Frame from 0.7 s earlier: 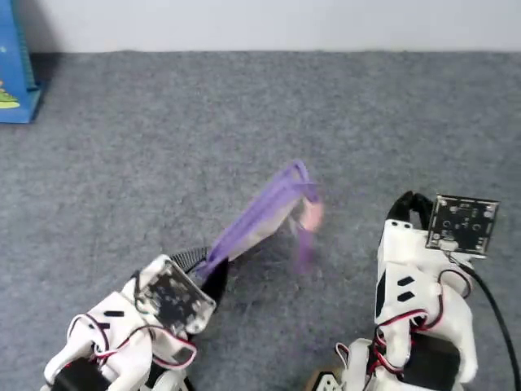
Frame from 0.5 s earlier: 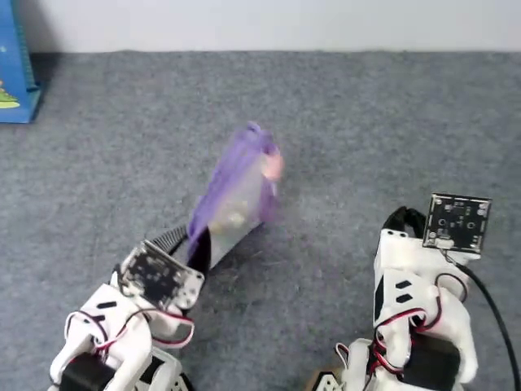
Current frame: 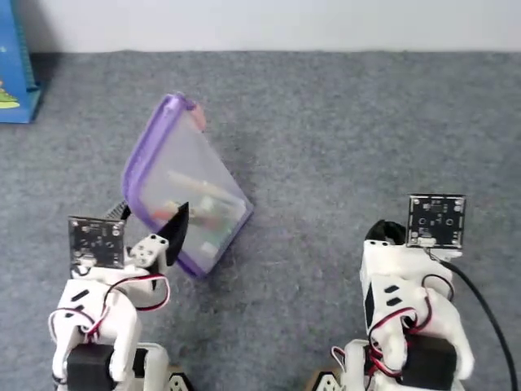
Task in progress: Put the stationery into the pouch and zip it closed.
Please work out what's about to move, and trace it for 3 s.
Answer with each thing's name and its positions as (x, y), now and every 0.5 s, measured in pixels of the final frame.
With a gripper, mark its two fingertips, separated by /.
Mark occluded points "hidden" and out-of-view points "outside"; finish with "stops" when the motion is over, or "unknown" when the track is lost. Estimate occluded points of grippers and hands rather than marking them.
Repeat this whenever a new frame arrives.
translucent pouch with purple trim: (186, 187) (158, 200) (147, 204) stops
left gripper: (133, 196)/(188, 202) (90, 195)/(155, 193) (89, 209)/(128, 206) (127, 229)/(138, 229) (152, 247)/(157, 249) (162, 266)/(167, 268) (162, 266)/(167, 268)
right gripper: (381, 221)/(387, 222) (368, 220)/(374, 221) (358, 231)/(364, 232) (353, 247)/(359, 247) (345, 261)/(351, 261) (336, 277)/(342, 276) (336, 280)/(342, 279)

